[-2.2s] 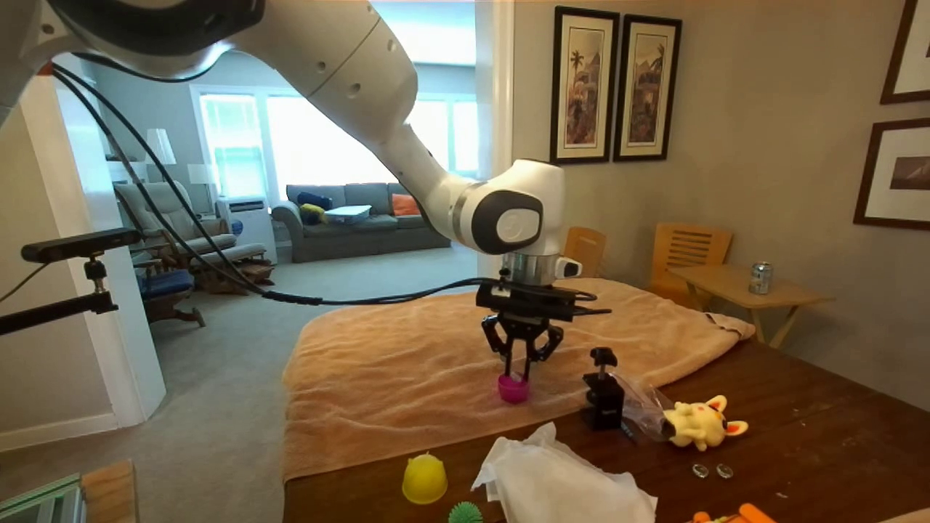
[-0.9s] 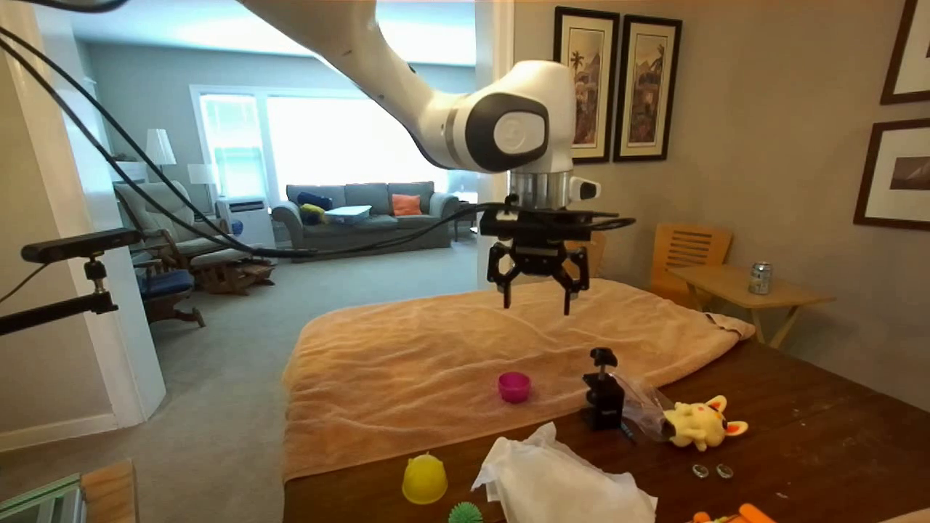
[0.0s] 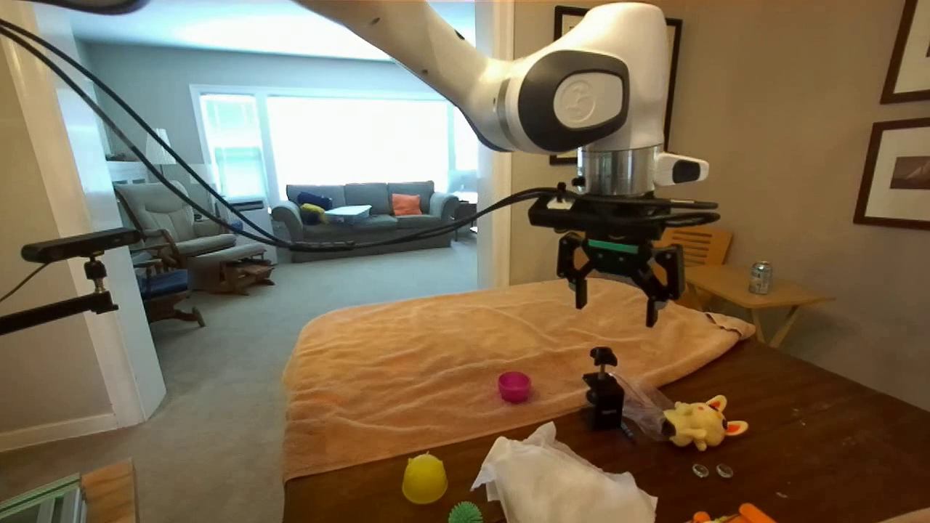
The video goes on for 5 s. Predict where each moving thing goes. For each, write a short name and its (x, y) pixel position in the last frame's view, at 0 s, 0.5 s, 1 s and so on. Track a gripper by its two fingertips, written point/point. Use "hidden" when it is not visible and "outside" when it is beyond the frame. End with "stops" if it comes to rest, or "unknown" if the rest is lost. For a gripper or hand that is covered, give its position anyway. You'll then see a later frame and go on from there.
gripper: (651, 325)/(586, 309) (699, 351)/(633, 326) (707, 360)/(644, 332) (725, 380)/(666, 348) (731, 398)/(674, 366) (730, 417)/(675, 384) (730, 429)/(675, 396) (727, 438)/(673, 404) (727, 446)/(676, 412) (716, 443)/(688, 423) (715, 444)/(692, 428)

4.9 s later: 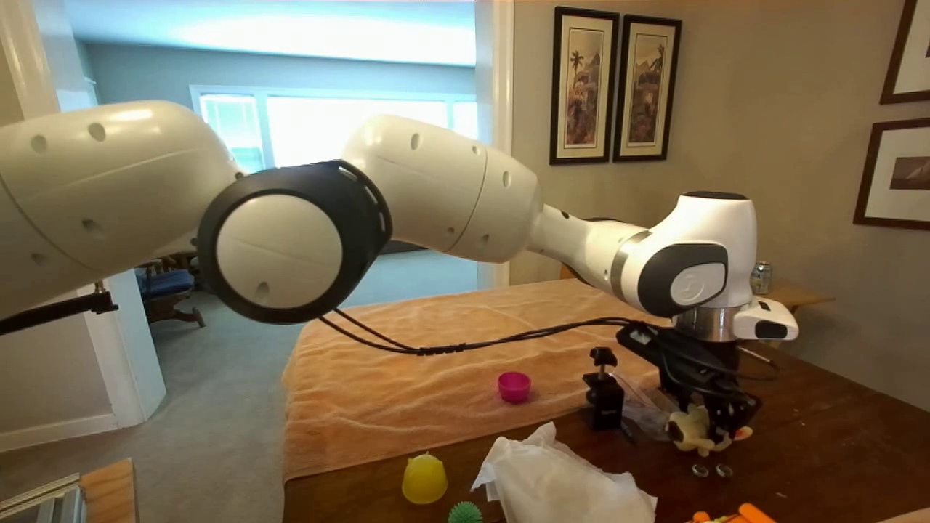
gripper: (714, 443)/(691, 427) (716, 445)/(693, 429) (719, 444)/(696, 428) (729, 446)/(686, 416) (742, 440)/(688, 406) (745, 444)/(692, 410) (732, 440)/(703, 421) (724, 432)/(714, 425) (722, 430)/(715, 426) (731, 431)/(710, 419) (749, 424)/(700, 395)

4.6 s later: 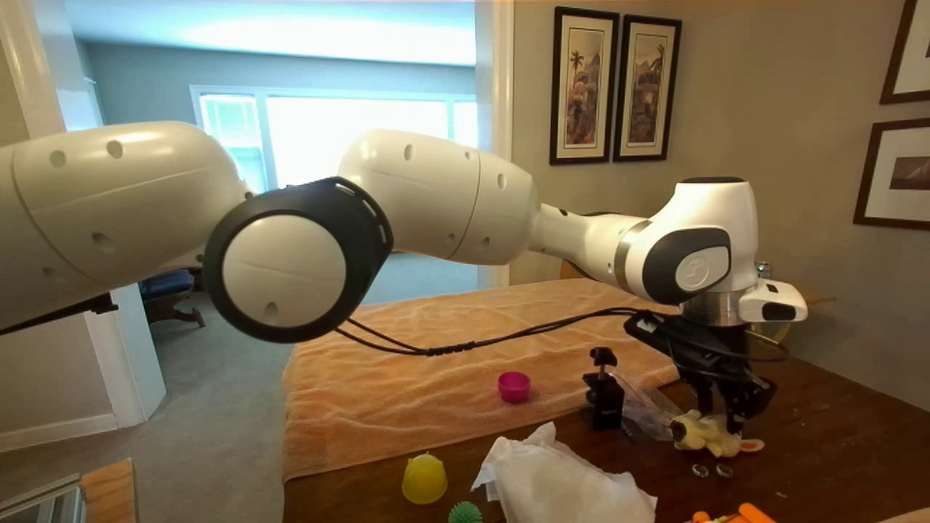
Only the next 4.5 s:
gripper: (734, 431)/(708, 415) (753, 420)/(700, 389) (738, 361)/(688, 335) (725, 326)/(676, 304) (694, 327)/(648, 304) (663, 331)/(620, 309) (638, 342)/(596, 317) (600, 350)/(563, 319) (566, 354)/(535, 318) (565, 356)/(534, 320)

